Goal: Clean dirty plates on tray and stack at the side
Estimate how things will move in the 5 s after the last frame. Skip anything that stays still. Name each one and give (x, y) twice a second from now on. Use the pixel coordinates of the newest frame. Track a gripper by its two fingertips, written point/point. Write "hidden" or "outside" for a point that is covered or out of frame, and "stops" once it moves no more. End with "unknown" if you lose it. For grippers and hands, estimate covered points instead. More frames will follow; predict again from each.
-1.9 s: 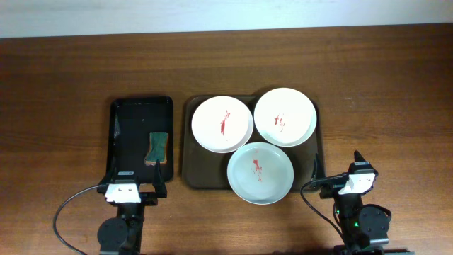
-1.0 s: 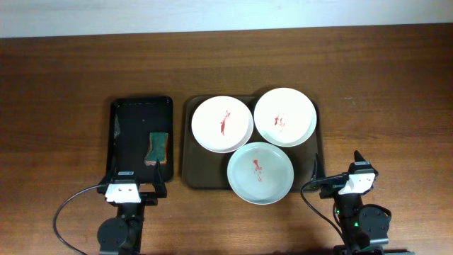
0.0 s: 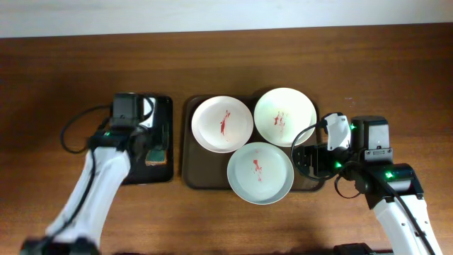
green and orange sponge: (157, 148) (157, 149) (157, 149) (158, 150) (164, 151) (170, 152) (199, 159) (242, 169) (238, 169) (204, 162) (170, 155)
pale blue plate: (260, 173) (260, 173) (260, 173) (260, 173) (260, 174) (260, 176) (260, 176) (260, 175) (261, 172) (263, 166) (265, 161)
robot's left gripper: (138, 133)/(162, 134) (154, 149)/(161, 149) (148, 146)/(161, 146) (155, 150)/(155, 150) (156, 151)/(156, 151) (169, 151)/(169, 151) (171, 144)/(171, 144) (256, 167)/(256, 167) (248, 162)/(248, 162) (243, 159)/(243, 159) (159, 140)/(159, 140)
robot's right gripper: (292, 153)/(323, 148) (292, 153)/(323, 148) (292, 153)/(323, 148) (292, 153)/(323, 148) (288, 174)/(292, 174) stops

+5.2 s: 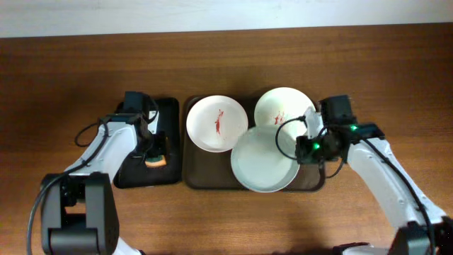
green and orange sponge: (156, 152) (156, 152) (156, 152) (156, 152) (156, 152) (156, 148) (155, 140) (142, 105) (155, 133) (214, 140) (220, 148)
pale blue plate: (265, 159) (281, 118) (327, 115) (357, 124) (355, 130) stops
pale pink plate: (217, 123) (217, 123) (217, 123) (218, 130) (218, 141) (219, 148) stops
robot's left gripper: (154, 150)/(154, 150) (155, 150)/(155, 150) (155, 150)/(155, 150) (155, 150)/(155, 150) (155, 151)/(155, 151) (156, 132)/(156, 132) (153, 139)/(153, 139) (135, 106)/(135, 106) (149, 133)/(149, 133) (209, 138)/(209, 138) (215, 146)/(215, 146)
robot's right gripper: (299, 151)/(299, 151) (302, 111)/(302, 111) (356, 120)/(356, 120) (363, 118)/(374, 127) (237, 140)/(247, 140) (248, 155)/(250, 155) stops

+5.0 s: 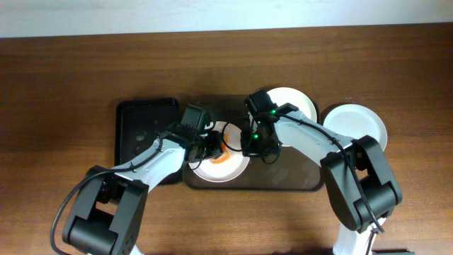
green and orange sponge: (220, 148) (213, 147) (205, 147) (213, 149) (201, 149) (161, 147) (161, 149) (161, 147) stops
pale pink plate: (219, 152) (219, 153) (219, 154) (219, 154) (229, 148) (254, 130) (259, 121) (301, 123) (355, 131) stops
robot's left gripper: (215, 146)/(215, 146) (232, 163)/(232, 163) (202, 149)/(202, 149) (235, 161)/(235, 161) (195, 149)/(195, 149) (157, 146)/(157, 146) (158, 154)/(158, 154) (157, 142)/(157, 142) (150, 144)/(165, 143) (155, 142)/(160, 142) (158, 143)/(158, 143)
robot's right gripper: (248, 155)/(248, 155) (249, 158)/(249, 158) (249, 158)/(249, 158) (249, 158)/(249, 158) (249, 157)/(249, 157) (286, 123)/(286, 123) (275, 115)/(275, 115) (376, 121)/(376, 121) (332, 121)/(348, 130) (313, 129)/(329, 134) (302, 131)/(315, 136)

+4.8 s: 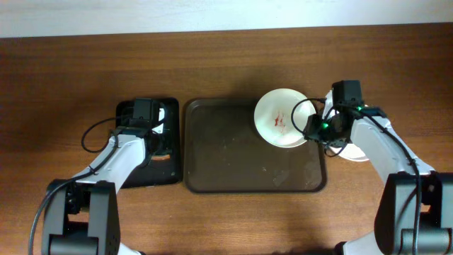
green and orange sponge: (161, 145) (161, 145) (161, 145) (161, 140) (162, 143) (164, 145) (198, 143) (223, 156) (232, 168) (213, 153) (214, 148)
cream white plate: (285, 118) (270, 128) (247, 143) (248, 138) (247, 139) (247, 141) (235, 152) (228, 159) stops
robot's left gripper: (157, 142)/(159, 142) (158, 144)/(158, 144) (158, 145)/(158, 145) (155, 134)/(155, 134) (142, 107)/(142, 107) (149, 122)/(149, 122) (204, 134)/(204, 134) (228, 158)/(228, 158) (236, 172)/(236, 172) (208, 160)/(208, 160) (213, 152)/(213, 152)
robot's right gripper: (304, 133)/(319, 138) (295, 138)/(295, 138) (275, 138)/(279, 139) (277, 146)/(277, 146) (277, 147)/(277, 147) (277, 147)/(277, 147) (264, 156)/(264, 156) (257, 159)/(257, 159) stops

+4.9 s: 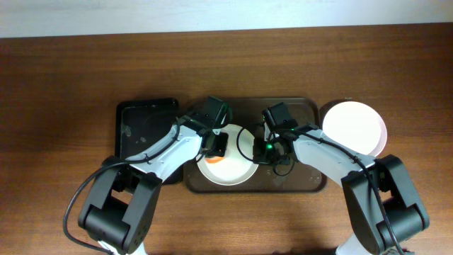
green and orange sponge: (216, 148) (207, 147) (182, 146) (156, 146) (159, 141) (161, 140) (156, 140) stops
cream white plate: (228, 154) (227, 159) (252, 131) (276, 103) (296, 107) (347, 127) (355, 130) stops
robot's left gripper: (213, 145)/(213, 145) (205, 143)/(205, 143) (147, 133)/(147, 133) (151, 143)/(151, 143) (142, 141)/(166, 140) (138, 140)/(166, 139) (121, 151)/(155, 142) (107, 166)/(146, 157) (98, 175)/(140, 167) stops
robot's right gripper: (257, 159)/(257, 159) (257, 159)/(257, 159) (289, 125)/(290, 125) (301, 103)/(301, 103) (314, 107)/(314, 107) (392, 138)/(393, 139) (315, 130)/(344, 141) (317, 148)/(353, 152) (330, 159)/(370, 161) (333, 149)/(373, 147) (318, 155)/(354, 152)

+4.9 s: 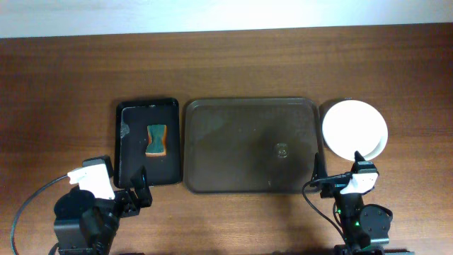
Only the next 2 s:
robot's left gripper: (99, 176)/(140, 167) (99, 176)/(140, 167) (100, 174)/(138, 165) (111, 162)/(151, 161) (112, 162)/(151, 161)

